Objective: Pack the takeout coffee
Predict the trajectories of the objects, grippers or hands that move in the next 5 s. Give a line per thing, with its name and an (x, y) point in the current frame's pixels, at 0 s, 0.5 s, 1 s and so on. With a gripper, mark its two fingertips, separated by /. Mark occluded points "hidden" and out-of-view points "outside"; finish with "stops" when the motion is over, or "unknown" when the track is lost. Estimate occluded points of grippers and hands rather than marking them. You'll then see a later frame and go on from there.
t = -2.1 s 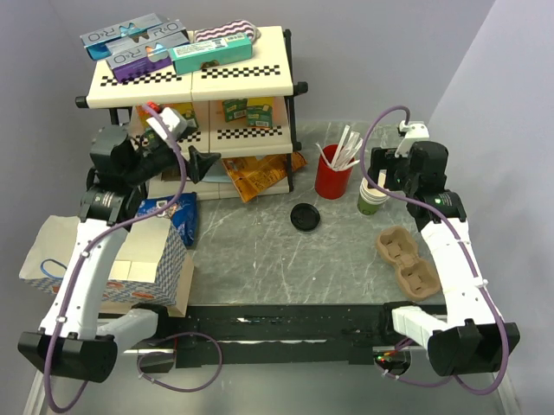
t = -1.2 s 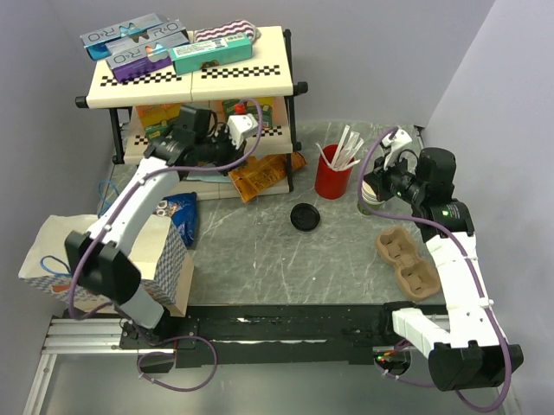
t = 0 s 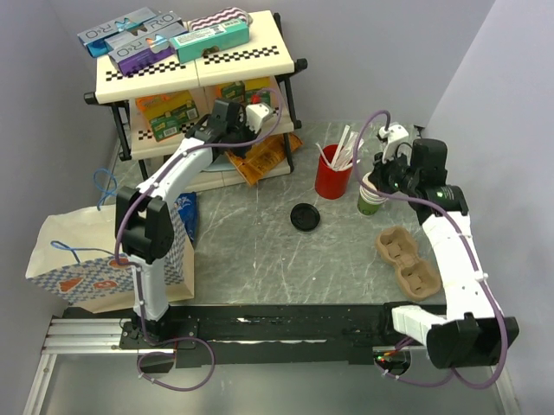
green paper cup: (374, 191) (374, 191) (374, 191) (374, 191) (374, 191) (376, 191) (376, 184) (384, 176) (391, 171) (392, 176) (390, 181)
stack of green paper cups: (372, 196) (372, 196) (372, 196) (372, 196) (372, 196) (374, 197) (375, 190) (383, 181) (388, 177) (389, 182) (387, 186)
robot's left gripper: (249, 147)/(249, 147) (238, 142)/(255, 154) (243, 178)/(255, 197) (243, 184)/(253, 204) (242, 183)/(252, 203) (242, 183)/(252, 203) (241, 184)/(252, 204) (242, 184)/(252, 204) (243, 184)/(253, 204) stops
robot's right gripper: (370, 177)/(370, 177) (360, 186)/(373, 175) (367, 200)/(375, 189) (371, 199)/(376, 191) (372, 197)/(374, 194) (374, 193)/(374, 193) (377, 184)/(377, 184) (384, 176)/(384, 176) (393, 168)/(393, 168) (391, 172)/(391, 172) (389, 181)/(389, 181)

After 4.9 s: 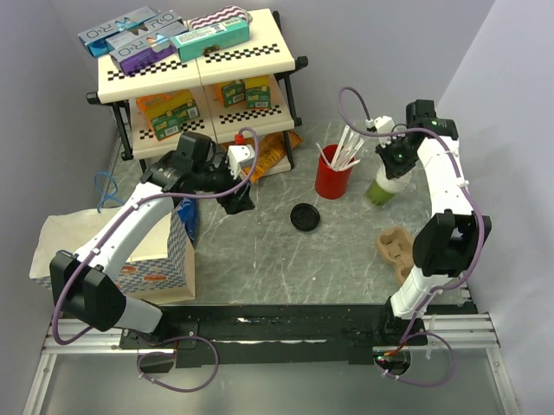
green paper cup: (390, 182) (394, 178) (393, 178) (390, 187) (390, 188) (390, 185) (394, 188) (385, 192) (332, 206) (289, 218) (289, 240)
stack of green paper cups: (385, 188) (392, 183) (390, 183) (385, 193) (385, 194) (385, 192) (380, 202) (383, 208) stops
robot's left gripper: (244, 187)/(254, 206) (245, 187)/(255, 206) (246, 187)/(256, 206) (247, 188)/(257, 207) (247, 188)/(257, 206) (248, 187)/(258, 205) (282, 192)/(296, 205) (300, 195)/(314, 205) (235, 161)/(255, 167) (203, 147)/(228, 152) (204, 135)/(229, 144)
robot's right gripper: (389, 176)/(389, 176) (385, 185)/(385, 185) (392, 172)/(392, 172) (388, 175)/(388, 175) (390, 181)/(390, 181) (386, 178)/(386, 178) (390, 188)/(390, 188) (396, 173)/(396, 173) (332, 224)/(332, 224) (280, 228)/(280, 228) (288, 245)/(288, 245)

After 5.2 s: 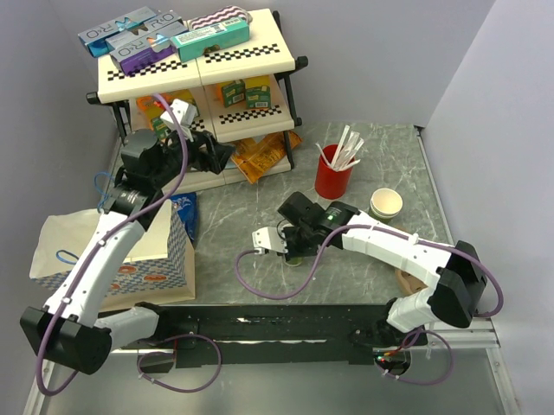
robot's left gripper: (210, 135)/(234, 145) (215, 136)/(238, 147) (221, 138)/(243, 149) (222, 150)/(243, 162) (226, 155)/(245, 169) stops
robot's right gripper: (295, 250)/(295, 250) (297, 255)/(296, 249) (305, 228)/(304, 221) (314, 226)/(315, 219) (314, 227)/(313, 223) (316, 231)/(315, 227) (315, 232)/(314, 228) (313, 228)/(313, 228) (313, 229)/(312, 226) (310, 223)/(308, 217) (312, 227)/(310, 220)

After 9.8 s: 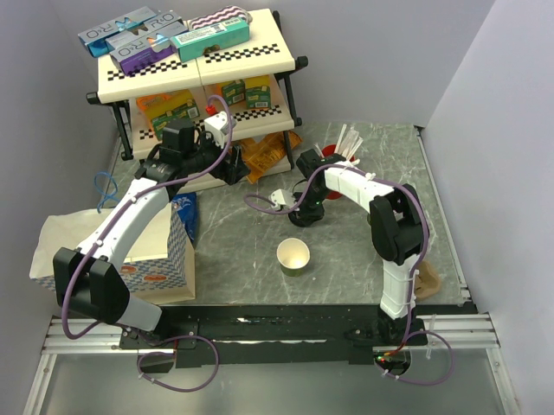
robot's left gripper: (231, 157)/(250, 170) (231, 157)/(250, 170) (231, 157)/(250, 171) (233, 158)/(252, 171) (233, 158)/(252, 171) (233, 159)/(252, 172) (234, 159)/(252, 172) (238, 172)/(256, 179) (245, 184)/(263, 186) (236, 186)/(255, 184) (235, 188)/(254, 186)
robot's right gripper: (306, 226)/(304, 221) (306, 226)/(305, 224) (305, 225)/(305, 224) (304, 222)/(302, 218) (305, 225)/(304, 221) (305, 226)/(304, 224) (305, 224)/(305, 224) (301, 216)/(301, 216) (295, 210)/(295, 210) (286, 226)/(287, 221) (285, 223)/(287, 218)

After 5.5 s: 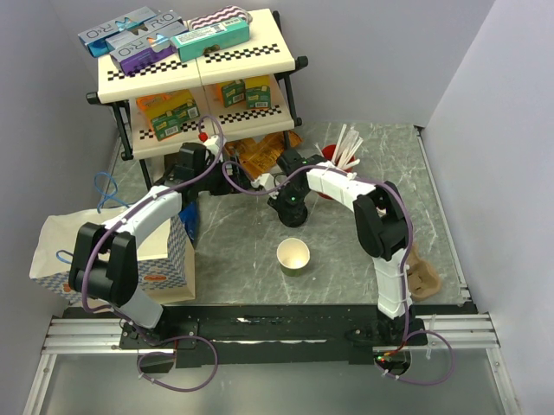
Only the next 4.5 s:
robot's left gripper: (233, 187)/(253, 186) (233, 187)/(253, 185) (244, 192)/(261, 187) (255, 198)/(271, 191) (258, 183)/(277, 183) (259, 207)/(280, 208) (264, 205)/(285, 203) (269, 208)/(287, 202) stops
robot's right gripper: (286, 225)/(286, 222) (285, 221)/(285, 221) (287, 211)/(287, 211) (286, 211)/(286, 211) (285, 206)/(285, 206) (293, 206)/(293, 206) stops

